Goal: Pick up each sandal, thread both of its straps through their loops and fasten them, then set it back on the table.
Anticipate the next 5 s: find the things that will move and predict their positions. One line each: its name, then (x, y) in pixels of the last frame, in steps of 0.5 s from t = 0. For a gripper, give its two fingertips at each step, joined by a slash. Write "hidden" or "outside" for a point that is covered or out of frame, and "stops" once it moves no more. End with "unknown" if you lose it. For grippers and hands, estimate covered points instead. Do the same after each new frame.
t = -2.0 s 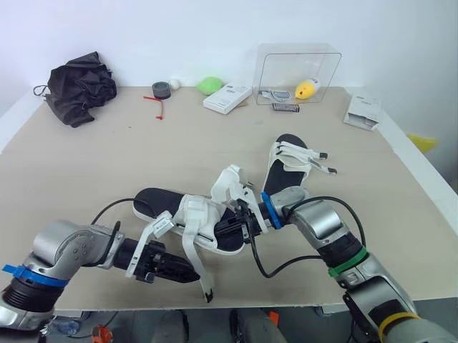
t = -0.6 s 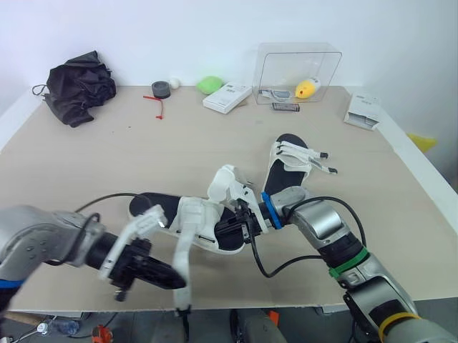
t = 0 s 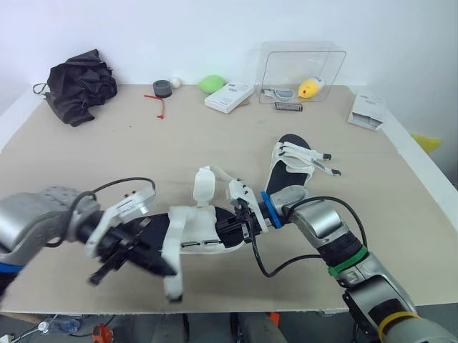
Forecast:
left gripper: (176, 274)/(175, 271) (195, 215)/(192, 217) (189, 217)/(187, 219) (185, 217)/(183, 218) (185, 215)/(183, 216) (187, 216)/(185, 218) (188, 215)/(185, 217) (188, 216)/(186, 218) (184, 225)/(182, 226) (186, 228)/(184, 229) (188, 234)/(185, 234)

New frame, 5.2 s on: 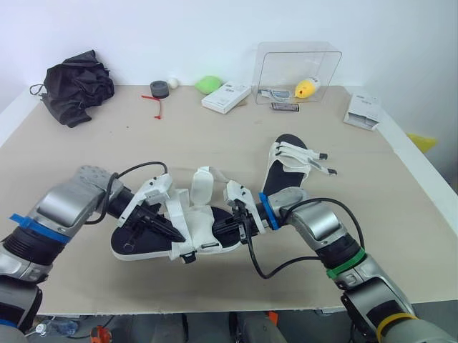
black and white sandal: (178, 230) (179, 239) (177, 239) (177, 239) (177, 239) (177, 239) (177, 239) (180, 236) (182, 229) stops
left gripper: (185, 240)/(183, 240) (201, 242)/(199, 242) (201, 248)/(198, 248) (195, 259)/(195, 246) (187, 273)/(189, 239) (156, 330)/(176, 284) (160, 330)/(168, 289) (161, 312)/(167, 275) (167, 279)/(166, 249) (165, 295)/(164, 267) (168, 303)/(166, 277)

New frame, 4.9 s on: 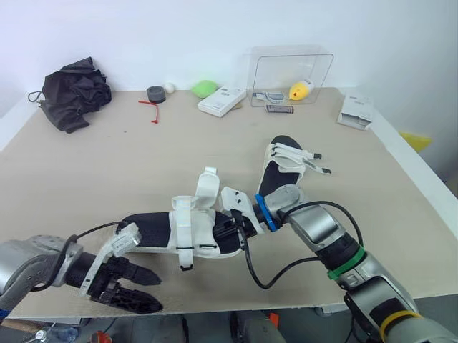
left gripper: (163, 308)/(162, 282) (188, 283)/(184, 258) (205, 272)/(203, 264) (208, 255)/(205, 253) (210, 226)/(207, 228) (208, 192)/(205, 199) (204, 177)/(200, 193) (204, 167)/(198, 187) (212, 163)/(201, 183) (223, 156)/(209, 177) (226, 154)/(216, 169)

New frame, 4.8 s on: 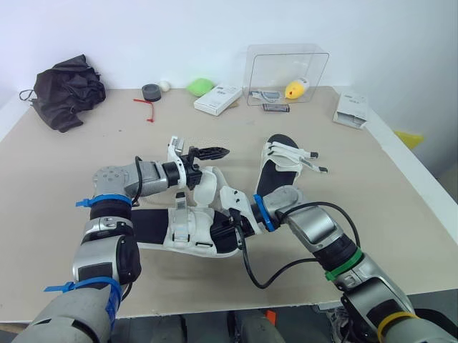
left gripper: (230, 152)/(215, 174) (220, 158)/(217, 162) (213, 144)/(210, 153) (212, 166)/(208, 185) (223, 153)/(216, 176) (230, 146)/(226, 168) (227, 152)/(224, 164) (224, 164)/(221, 167) (225, 191)/(222, 201) (212, 202)/(210, 234) (189, 266)/(191, 260)

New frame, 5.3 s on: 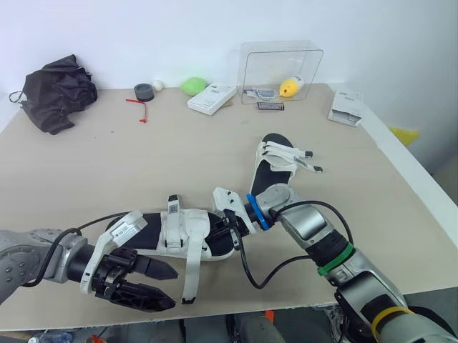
black and white sandal: (172, 234) (174, 234) (175, 234) (175, 233) (177, 230) stops
left gripper: (176, 304)/(179, 276) (194, 302)/(192, 274) (212, 300)/(205, 273) (205, 284)/(203, 282) (208, 219)/(205, 222) (214, 223)/(211, 224) (219, 228)/(217, 230) (223, 225)/(220, 227) (224, 222)/(221, 223) (226, 224)/(223, 226) (228, 229)/(225, 230)

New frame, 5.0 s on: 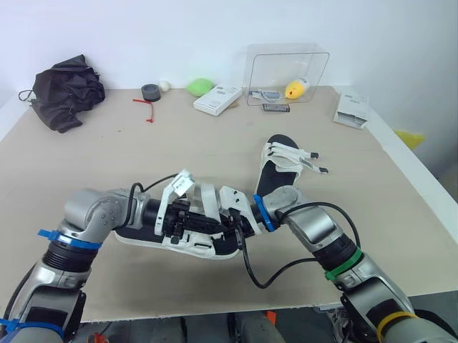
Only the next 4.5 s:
left gripper: (228, 229)/(225, 230) (218, 229)/(215, 231) (215, 234)/(213, 235) (212, 233)/(209, 234) (208, 232)/(205, 233) (210, 236)/(207, 238) (209, 244)/(206, 245) stops

